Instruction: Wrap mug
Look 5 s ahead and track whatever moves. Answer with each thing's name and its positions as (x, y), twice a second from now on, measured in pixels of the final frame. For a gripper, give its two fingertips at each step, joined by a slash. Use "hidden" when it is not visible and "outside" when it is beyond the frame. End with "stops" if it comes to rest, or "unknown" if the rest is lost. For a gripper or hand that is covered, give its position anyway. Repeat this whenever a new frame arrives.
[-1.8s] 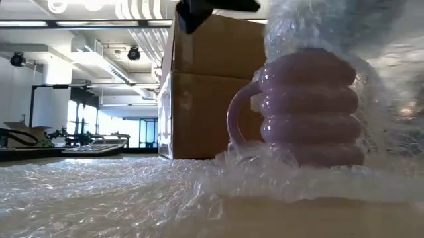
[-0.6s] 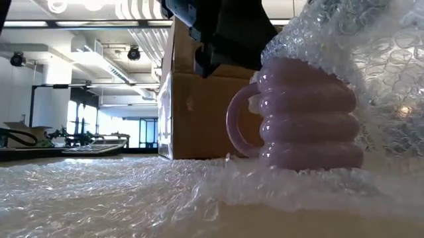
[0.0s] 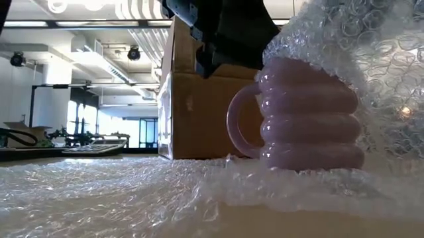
purple ribbed mug: (305, 112) (310, 112) (316, 111) (319, 112) (320, 113) (321, 113) (324, 113) (325, 114) (321, 114) stops
clear bubble wrap sheet: (257, 152) (255, 159) (256, 159) (256, 161) (249, 162) (244, 161) (247, 161) (247, 161) (244, 161) stops
left gripper: (293, 64)/(288, 69) (290, 57)/(285, 62) (303, 55)/(298, 60) (302, 63)/(296, 68) (297, 67)/(292, 72) (292, 56)/(287, 61) (287, 18)/(281, 24) (316, 55)/(310, 62) (315, 53)/(308, 59) (199, 71)/(193, 77) (153, 109)/(147, 112)
right gripper: (321, 59)/(330, 62) (321, 65)/(331, 67) (322, 67)/(331, 70) (316, 63)/(328, 67) (312, 63)/(325, 67) (314, 68)/(327, 72) (322, 72)/(334, 76) (325, 88)/(336, 91) (316, 91)/(327, 94) stops

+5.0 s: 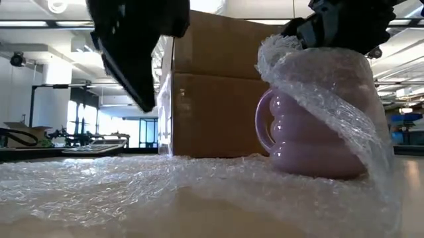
purple ribbed mug: (320, 114) (320, 114) (317, 114) (310, 114) (309, 114) (308, 115) (308, 116) (309, 116) (298, 116) (286, 116) (276, 117)
clear bubble wrap sheet: (244, 161) (244, 161) (240, 160) (236, 158) (235, 147) (238, 120) (252, 103) (252, 106) (242, 105) (218, 101) (200, 101)
left gripper: (153, 109)/(147, 112) (110, 167)/(93, 164) (120, 166)/(104, 165) (124, 166)/(109, 165) (134, 144)/(125, 144) (211, 56)/(203, 59) (260, 52)/(252, 56) (268, 62)/(260, 66) (242, 58)/(234, 62) (204, 46)/(196, 50) (180, 52)/(172, 56)
right gripper: (313, 91)/(323, 95) (313, 91)/(323, 95) (308, 92)/(319, 95) (301, 92)/(312, 95) (299, 92)/(310, 95) (300, 92)/(311, 95) (305, 91)/(315, 95) (274, 24)/(285, 26) (293, 86)/(303, 89) (286, 90)/(297, 93) (276, 91)/(287, 95)

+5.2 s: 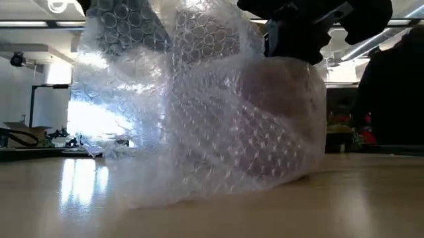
purple ribbed mug: (273, 118) (258, 119) (259, 119) (260, 119) (262, 119) (266, 119) (270, 118) stops
clear bubble wrap sheet: (195, 102) (184, 104) (188, 105) (191, 107) (196, 108) (204, 108) (212, 108) (214, 106) (241, 107) (241, 109) (239, 111)
left gripper: (174, 59)/(166, 64) (223, 58)/(215, 63) (235, 60)/(227, 65) (247, 62)/(239, 67) (255, 62)/(247, 67) (243, 53)/(235, 58) (232, 44)/(224, 48) (124, 96)/(117, 99) (219, 29)/(212, 33) (253, 54)/(245, 59) (254, 56)/(246, 61)
right gripper: (272, 91)/(282, 95) (258, 96)/(269, 99) (260, 92)/(270, 96) (261, 89)/(271, 92) (264, 86)/(273, 90) (271, 88)/(281, 91) (278, 89)/(289, 93) (278, 89)/(289, 93) (278, 89)/(289, 93) (278, 89)/(289, 93) (275, 88)/(286, 91)

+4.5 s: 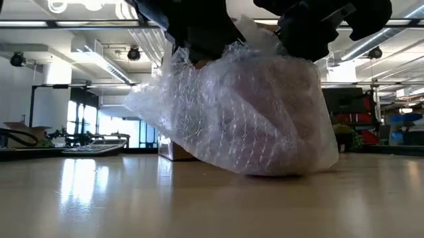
clear bubble wrap sheet: (241, 109) (239, 111) (236, 112) (235, 113) (238, 110) (239, 113) (240, 117) (240, 117) (240, 117) (244, 116) (255, 114)
left gripper: (253, 54)/(245, 59) (254, 56)/(246, 61) (255, 58)/(247, 62) (257, 59)/(249, 63) (262, 58)/(254, 63) (233, 45)/(226, 49) (204, 32)/(198, 36) (198, 30)/(193, 34) (199, 31)/(193, 35) (207, 36)/(201, 40) (227, 48)/(220, 52)
right gripper: (278, 89)/(289, 93) (275, 88)/(286, 91) (272, 87)/(282, 90) (270, 85)/(281, 89) (277, 83)/(288, 86) (271, 86)/(282, 89) (265, 89)/(275, 92) (263, 89)/(274, 93) (263, 89)/(273, 93) (261, 85)/(272, 89) (258, 75)/(268, 79)

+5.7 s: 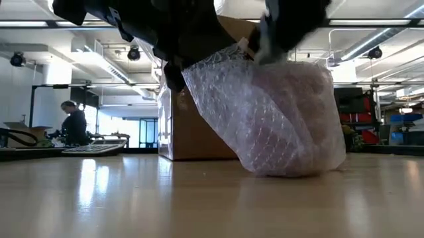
purple ribbed mug: (285, 120) (274, 118) (248, 118) (246, 119) (251, 118) (252, 118) (252, 118) (252, 118) (244, 117) (247, 118) (249, 118)
clear bubble wrap sheet: (270, 112) (258, 112) (228, 110) (224, 109) (229, 107) (231, 107) (230, 107) (229, 107) (218, 108) (220, 107) (222, 107)
left gripper: (254, 63)/(247, 68) (238, 43)/(232, 50) (224, 48)/(217, 54) (236, 59)/(229, 64) (242, 61)/(235, 67) (237, 63)/(230, 68) (236, 63)/(229, 68) (236, 63)/(229, 68) (232, 59)/(224, 64) (233, 60)/(226, 65) (235, 60)/(228, 65)
right gripper: (254, 60)/(264, 65) (255, 84)/(266, 88) (236, 85)/(247, 88) (241, 87)/(252, 90) (245, 83)/(256, 86) (249, 65)/(258, 70) (279, 58)/(285, 66) (278, 79)/(288, 86) (264, 78)/(275, 85) (275, 82)/(284, 89) (265, 78)/(276, 85)

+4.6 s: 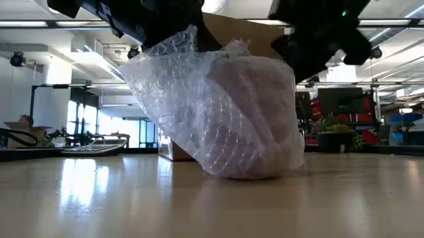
purple ribbed mug: (248, 118) (249, 118) (249, 118) (250, 118) (254, 118) (255, 117) (242, 109) (227, 108) (202, 124) (196, 127) (196, 127)
clear bubble wrap sheet: (221, 107) (222, 107) (220, 107) (220, 105) (224, 103) (225, 103) (215, 105) (213, 105) (224, 117) (220, 122) (221, 122)
left gripper: (234, 60)/(227, 65) (236, 60)/(228, 65) (235, 55)/(228, 60) (231, 47)/(223, 52) (229, 55)/(219, 59) (231, 54)/(222, 59) (226, 53)/(215, 58) (225, 54)/(214, 59) (243, 58)/(234, 61) (206, 52)/(200, 57) (162, 74)/(155, 79)
right gripper: (278, 83)/(288, 90) (262, 77)/(273, 83) (251, 76)/(263, 83) (249, 78)/(260, 83) (254, 78)/(265, 83) (259, 85)/(269, 89) (260, 76)/(271, 81) (261, 79)/(272, 84) (266, 93)/(277, 99) (260, 88)/(271, 94) (245, 76)/(255, 83)

